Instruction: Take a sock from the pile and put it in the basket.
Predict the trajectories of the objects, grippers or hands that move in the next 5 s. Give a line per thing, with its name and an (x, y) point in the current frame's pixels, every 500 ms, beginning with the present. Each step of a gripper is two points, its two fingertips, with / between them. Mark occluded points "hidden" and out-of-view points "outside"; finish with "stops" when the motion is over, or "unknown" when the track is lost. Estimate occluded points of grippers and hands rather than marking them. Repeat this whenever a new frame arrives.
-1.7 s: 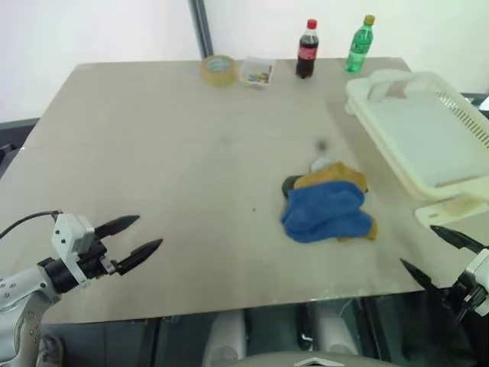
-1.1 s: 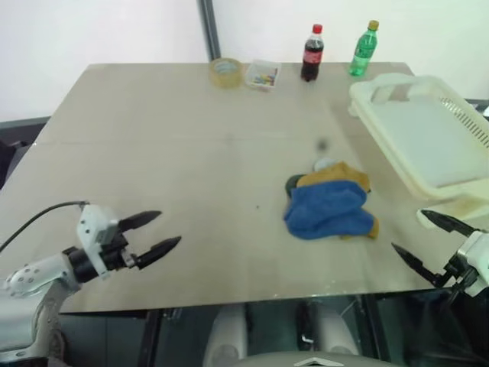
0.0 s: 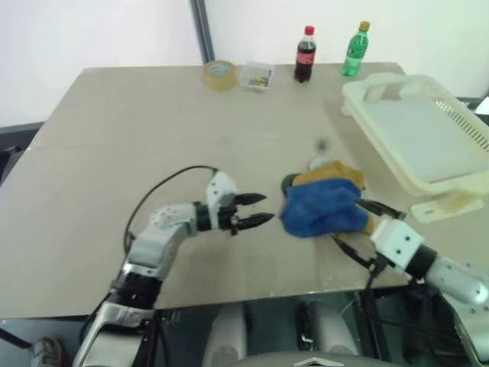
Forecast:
blue sock: (321, 198) (323, 199) (321, 199) (311, 200) (305, 200) (304, 200) (248, 198) (240, 196) (244, 191) (189, 195) (144, 206)
blue sock: (325, 220) (328, 221) (325, 220) (316, 219) (310, 218) (309, 217) (301, 219) stops
left gripper: (267, 196)/(274, 215) (234, 204)/(244, 231) (213, 209)/(226, 240) (211, 209)/(226, 238) (208, 208)/(224, 237) (202, 206)/(220, 235) (182, 203)/(204, 228) (153, 204)/(179, 223) (184, 190)/(200, 200) (139, 190)/(147, 196) (159, 188)/(169, 203)
right gripper: (355, 200)/(332, 236) (319, 204)/(307, 230) (294, 204)/(288, 224) (286, 198)/(279, 219) (278, 197)/(272, 213) (269, 203)/(269, 206) (209, 195)/(210, 199) (197, 179)/(193, 199) (245, 174)/(239, 201) (264, 178)/(260, 206) (269, 180)/(264, 207)

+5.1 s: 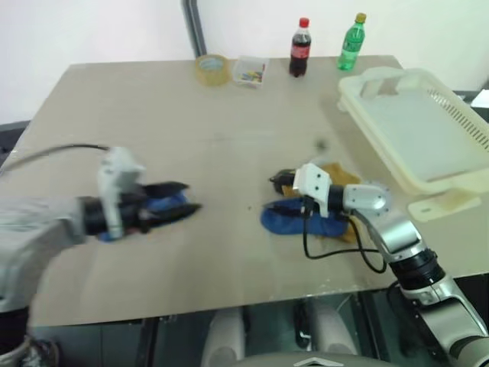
blue sock: (143, 209) (139, 209) (127, 211) (120, 213) (110, 208) (82, 199) (70, 176) (126, 189) (182, 202) (197, 228) (191, 245)
left gripper: (189, 186)/(202, 206) (131, 208)/(150, 213) (93, 215)/(118, 212) (70, 225)/(95, 219) (58, 220)/(79, 215) (43, 194)/(55, 194) (70, 146)/(74, 151) (114, 167)/(117, 171) (158, 187)/(161, 191) (160, 227)/(163, 230) (147, 225)/(162, 232)
right gripper: (268, 179)/(263, 206) (270, 178)/(266, 206) (269, 178)/(265, 206) (257, 176)/(253, 205) (249, 171)/(244, 200) (251, 167)/(246, 197) (254, 163)/(248, 192) (245, 176)/(240, 198) (235, 188)/(232, 203) (229, 209)/(229, 215) (233, 202)/(236, 222)

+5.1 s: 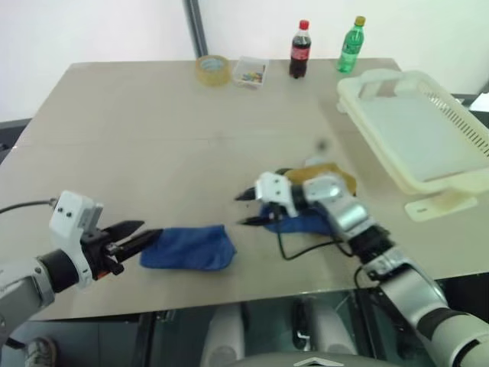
blue sock: (301, 218) (298, 217) (298, 217) (257, 202) (227, 195) (223, 193) (210, 203) (185, 227) (183, 248) (190, 249) (197, 244)
left gripper: (144, 222)/(164, 230) (205, 206)/(218, 229) (196, 203)/(212, 229) (169, 202)/(191, 224) (149, 192)/(176, 206) (172, 188)/(187, 194) (176, 198)/(179, 201) (148, 216)/(152, 220) (142, 235)/(147, 246) (143, 237)/(155, 254) (158, 233)/(171, 252)
right gripper: (235, 199)/(238, 222) (280, 193)/(274, 216) (275, 203)/(274, 212) (234, 190)/(235, 194) (212, 177)/(211, 188) (235, 182)/(235, 190) (239, 196)/(240, 199) (221, 221)/(221, 225) (218, 239)/(219, 242) (231, 226)/(232, 230) (232, 211)/(231, 231)

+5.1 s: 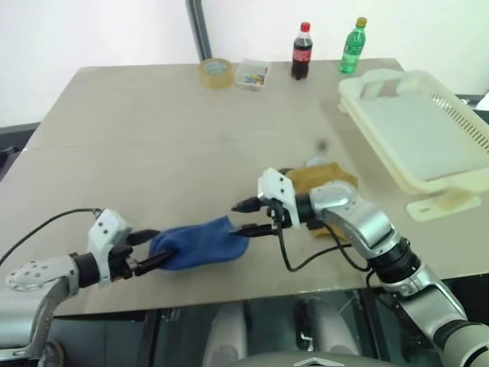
blue sock: (199, 245) (199, 244) (222, 217) (246, 187) (247, 187) (242, 188) (243, 187) (242, 187) (251, 186) (267, 186) (276, 193)
blue sock: (199, 243) (199, 242) (222, 214) (246, 185) (247, 185) (242, 186) (243, 186) (242, 186) (250, 184) (266, 184) (275, 192)
left gripper: (161, 232)/(175, 252) (164, 230)/(179, 248) (200, 216)/(205, 219) (219, 187)/(224, 191) (207, 183)/(214, 188) (195, 182)/(209, 188) (187, 186)/(209, 194) (198, 189)/(219, 199) (228, 183)/(249, 193) (260, 180)/(278, 191) (275, 185)/(287, 202)
right gripper: (231, 209)/(230, 232) (225, 216)/(221, 235) (244, 197)/(244, 205) (269, 169)/(269, 177) (271, 173)/(272, 177) (270, 174)/(269, 183) (269, 174)/(266, 185) (260, 179)/(260, 184) (260, 184)/(260, 189) (265, 189)/(265, 197) (270, 199)/(267, 216)

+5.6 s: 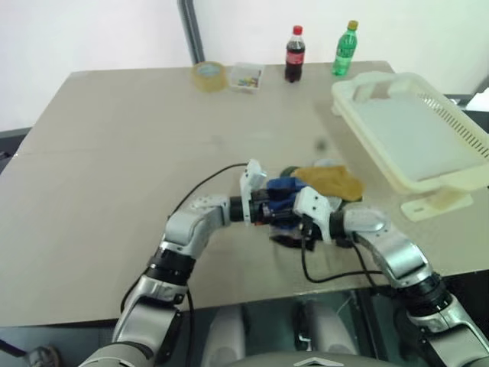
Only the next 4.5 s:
blue sock: (286, 202) (284, 202) (286, 202) (286, 203) (281, 204) (280, 204) (301, 172) (389, 88) (385, 112) (386, 113)
blue sock: (286, 200) (284, 201) (286, 201) (286, 202) (281, 203) (280, 203) (301, 172) (389, 88) (385, 111) (386, 112)
left gripper: (292, 192)/(299, 215) (279, 194)/(288, 218) (282, 192)/(290, 219) (281, 192)/(288, 221) (259, 196)/(268, 224) (232, 194)/(244, 219) (240, 179)/(255, 205) (268, 139)/(288, 165) (270, 131)/(292, 156) (257, 125)/(282, 148)
right gripper: (275, 212)/(270, 238) (295, 192)/(282, 221) (308, 184)/(292, 211) (313, 179)/(296, 203) (289, 185)/(276, 206) (280, 193)/(272, 214) (299, 173)/(296, 178) (385, 85)/(382, 91) (386, 105)/(377, 112) (403, 105)/(377, 117)

